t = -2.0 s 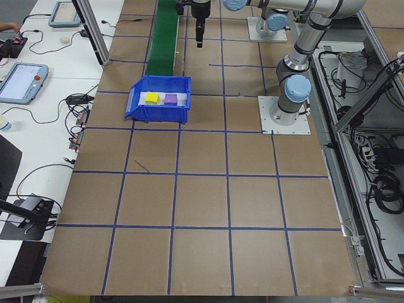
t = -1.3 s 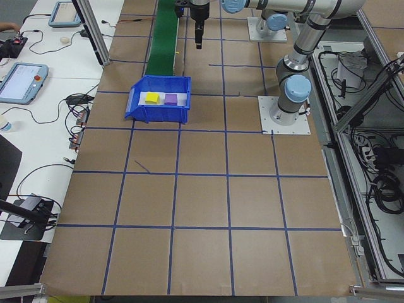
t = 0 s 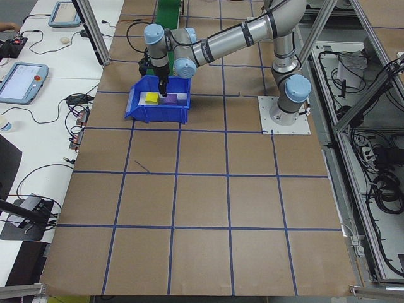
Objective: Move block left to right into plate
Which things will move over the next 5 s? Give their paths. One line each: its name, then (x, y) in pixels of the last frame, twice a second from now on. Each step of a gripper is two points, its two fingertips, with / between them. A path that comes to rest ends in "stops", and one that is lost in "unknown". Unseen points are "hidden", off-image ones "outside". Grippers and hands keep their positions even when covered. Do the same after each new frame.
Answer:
purple block: (170, 100) (170, 100) (170, 100) (167, 88) (163, 72) (160, 60) (159, 64) (159, 65) (159, 62) (160, 59) hidden
robot's left gripper: (165, 96)/(167, 83) (170, 103)/(171, 92) (171, 104)/(171, 99) (162, 92)/(162, 87) (160, 68)/(160, 63) (158, 62)/(159, 57) (157, 68)/(159, 61) (158, 70)/(159, 58) (154, 61)/(156, 49) (147, 73)/(148, 61) (145, 93)/(147, 80)
robot's right gripper: outside outside outside outside outside outside outside outside outside (186, 6)/outside (169, 17)/(171, 11)

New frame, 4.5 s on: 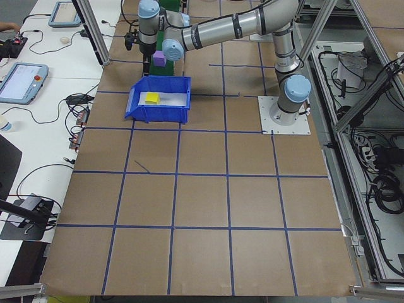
yellow block: (152, 99) (152, 99) (152, 99) (152, 97) (152, 91) (152, 86) (155, 75) (160, 64) (161, 61) (160, 64) (160, 65)
robot's left gripper: (147, 74)/(148, 61) (145, 93)/(147, 81) (147, 101)/(151, 89) (149, 102)/(151, 96) (149, 100)/(150, 96) (149, 88)/(150, 84) (155, 67)/(156, 62) (159, 62)/(160, 58) (158, 63)/(159, 59) (156, 65)/(157, 61) (156, 70)/(159, 58)
robot's right gripper: (185, 6)/outside (168, 17)/(170, 11) (165, 26)/(167, 21) (165, 27)/(168, 23) (165, 28)/(168, 23) (165, 28)/(168, 24) (165, 29)/(168, 25) (164, 31)/(167, 27) (164, 34)/(165, 33) (164, 21)/(164, 18) outside

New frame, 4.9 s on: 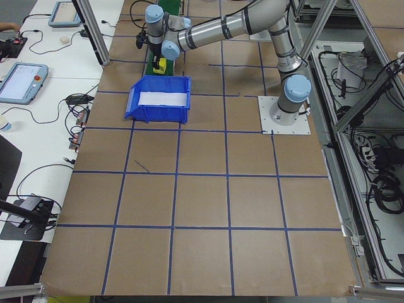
yellow block: (160, 66) (160, 63) (161, 60) (161, 57) (161, 54) (162, 50) (163, 46) (163, 42) (164, 39) (164, 35) (165, 33)
robot's left gripper: (156, 69)/(159, 58) (156, 64)/(160, 52) (170, 48)/(173, 36) (190, 42)/(192, 30) (192, 45)/(195, 33) (192, 44)/(194, 30) (192, 47)/(194, 33) stops
robot's right gripper: outside outside outside outside outside outside (169, 8)/(171, 2) (162, 17)/(167, 14) (162, 23)/(168, 20) (162, 24)/(168, 22) (162, 27)/(168, 25)

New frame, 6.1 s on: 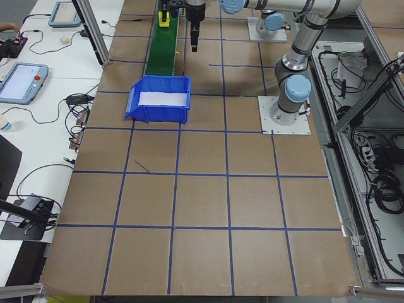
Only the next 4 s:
robot's right gripper: (164, 23)/(164, 20) outside outside outside outside outside outside (190, 0)/outside outside

